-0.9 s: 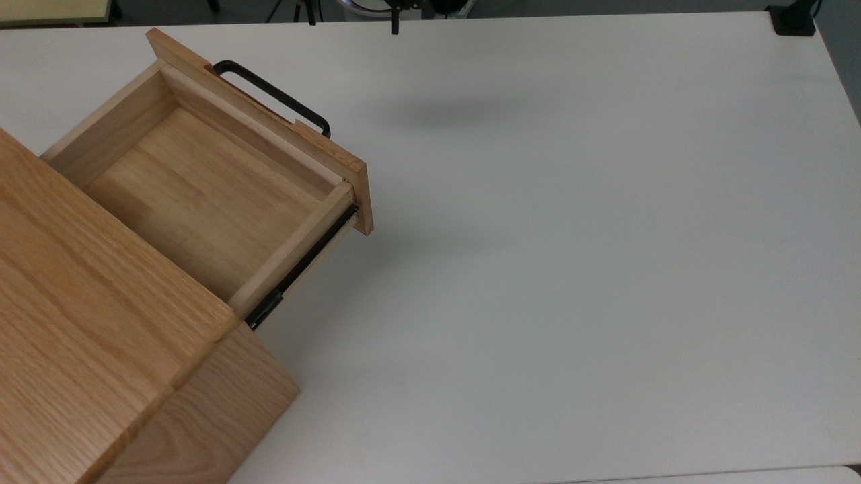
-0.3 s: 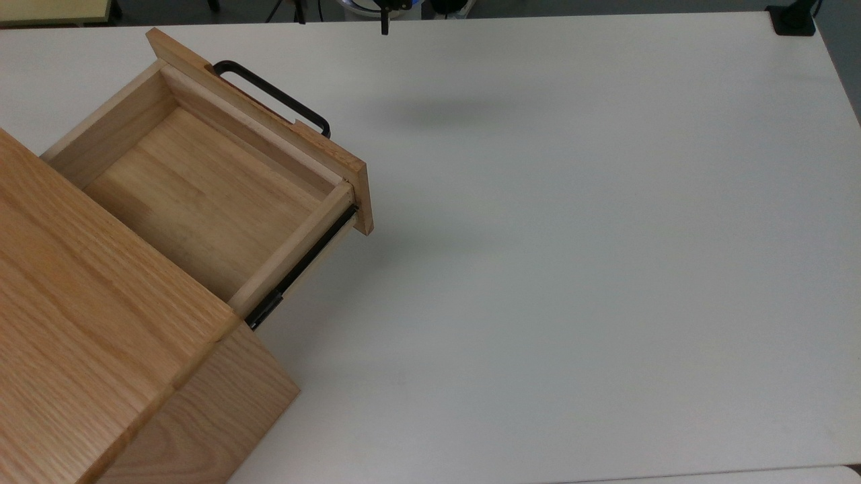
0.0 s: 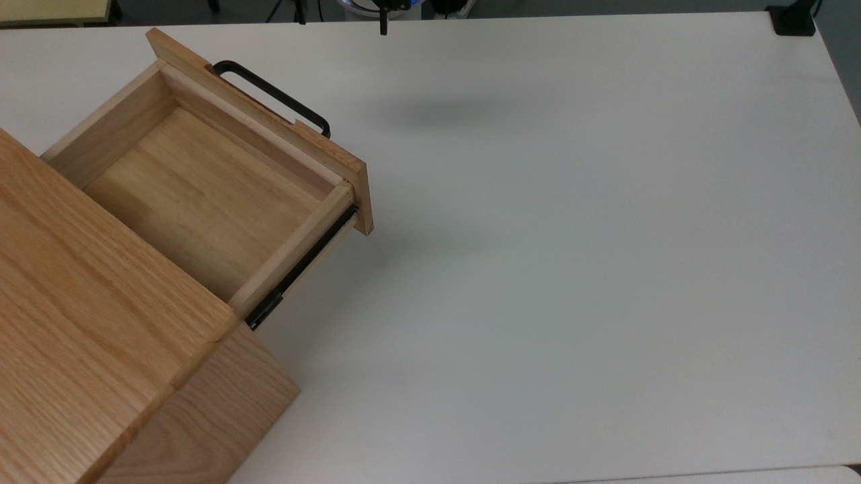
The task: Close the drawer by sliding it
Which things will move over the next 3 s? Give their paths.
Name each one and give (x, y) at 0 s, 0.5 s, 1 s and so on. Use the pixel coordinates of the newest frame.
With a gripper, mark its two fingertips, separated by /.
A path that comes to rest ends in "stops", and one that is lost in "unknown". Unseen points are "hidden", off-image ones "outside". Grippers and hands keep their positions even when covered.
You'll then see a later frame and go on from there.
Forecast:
wooden drawer with black handle: (215, 186) (215, 186) (215, 186) (187, 213) (132, 264) (86, 307) (77, 315)
black robot gripper: (301, 23)/(383, 35) (321, 35)/(344, 39) (300, 77)/(307, 79) (264, 125)/(271, 128) (214, 178)/(221, 182) (169, 222)/(177, 226) (159, 231)/(167, 235)

